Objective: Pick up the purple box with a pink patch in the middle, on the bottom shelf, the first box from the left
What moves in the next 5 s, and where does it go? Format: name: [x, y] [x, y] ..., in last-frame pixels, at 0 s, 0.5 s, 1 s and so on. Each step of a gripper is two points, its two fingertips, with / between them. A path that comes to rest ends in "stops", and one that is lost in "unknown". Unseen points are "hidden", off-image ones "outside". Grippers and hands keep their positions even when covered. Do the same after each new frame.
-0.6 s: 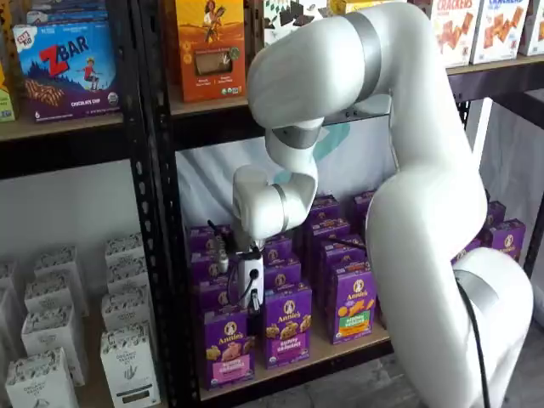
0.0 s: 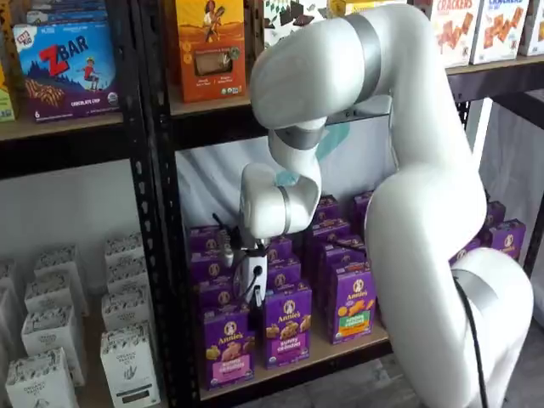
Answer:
robot gripper: [258, 331]/[251, 312] [254, 327]/[247, 309] [250, 326]/[244, 307] [247, 331]/[240, 311] [246, 337]/[239, 317] [246, 341]/[238, 321] [245, 341]/[238, 324] [244, 340]/[239, 328] stops

